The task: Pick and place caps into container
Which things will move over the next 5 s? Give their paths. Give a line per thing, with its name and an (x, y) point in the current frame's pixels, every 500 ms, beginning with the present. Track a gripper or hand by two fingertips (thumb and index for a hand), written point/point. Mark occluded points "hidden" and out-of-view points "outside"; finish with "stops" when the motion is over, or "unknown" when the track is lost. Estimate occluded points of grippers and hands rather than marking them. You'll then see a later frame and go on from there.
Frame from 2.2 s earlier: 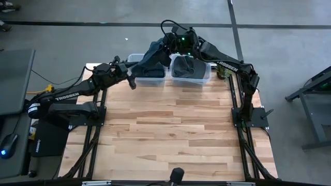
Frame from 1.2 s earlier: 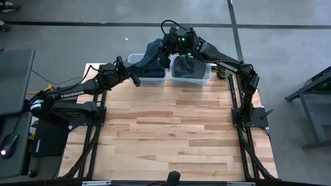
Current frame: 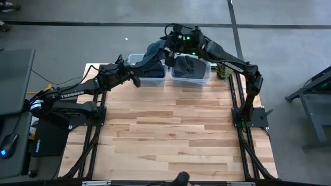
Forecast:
blue cap: (152, 57) (152, 56) (152, 55) (153, 54) (153, 55) (155, 55) (157, 54) (153, 53) (145, 51) (146, 57) (147, 59)
robot's left gripper: (142, 66)/(142, 66) (141, 63)/(141, 63) (141, 63)/(141, 63) (144, 65)/(144, 65) (144, 67)/(144, 67) (144, 68)/(144, 68) (144, 66)/(144, 68) (126, 47)/(128, 52) (123, 54)/(126, 59) (124, 56)/(126, 62) (124, 58)/(126, 64)
robot's right gripper: (158, 48)/(160, 39) (173, 53)/(174, 44) (174, 74)/(171, 65) (164, 72)/(161, 64) (162, 66)/(161, 61) (162, 67)/(161, 67) (164, 67)/(164, 67) (162, 64)/(162, 63) (150, 61)/(150, 60) (150, 68)/(150, 68) (150, 70)/(150, 70)

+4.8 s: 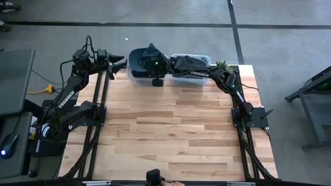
human hand: (161, 181)/(169, 183) (162, 179)/(169, 183) (162, 178)/(169, 184) outside (166, 176)/(172, 180) (164, 171)/(171, 176) (166, 176)/(174, 180) (171, 171)/(178, 176) (176, 159)/(184, 166) (171, 166)/(177, 172) (170, 168)/(176, 174)
robot's right gripper: (150, 71)/(150, 71) (150, 70)/(150, 70) (149, 73)/(149, 69) (148, 71)/(148, 67) (151, 58)/(151, 58) (150, 61)/(150, 61) (152, 64)/(152, 64) (153, 58)/(153, 58) (160, 39)/(160, 39) (154, 50)/(154, 50) (154, 61)/(154, 61)

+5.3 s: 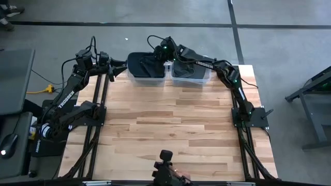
human hand: (171, 167)/(177, 173) (170, 178)/(177, 181) outside outside outside outside outside outside outside outside outside
robot's left gripper: (125, 63)/(127, 67) (122, 64)/(124, 69) (120, 73)/(122, 78) (123, 81)/(124, 86) (128, 88)/(129, 93) (131, 92)/(132, 98) stops
robot's right gripper: (154, 56)/(154, 56) (161, 56)/(161, 56) (169, 57)/(169, 57) (167, 73)/(167, 73) (183, 82)/(183, 82) (192, 90)/(192, 90) (196, 94)/(196, 94) (200, 95)/(200, 95) (204, 102)/(204, 102) (205, 107)/(205, 107) (205, 107)/(205, 107)

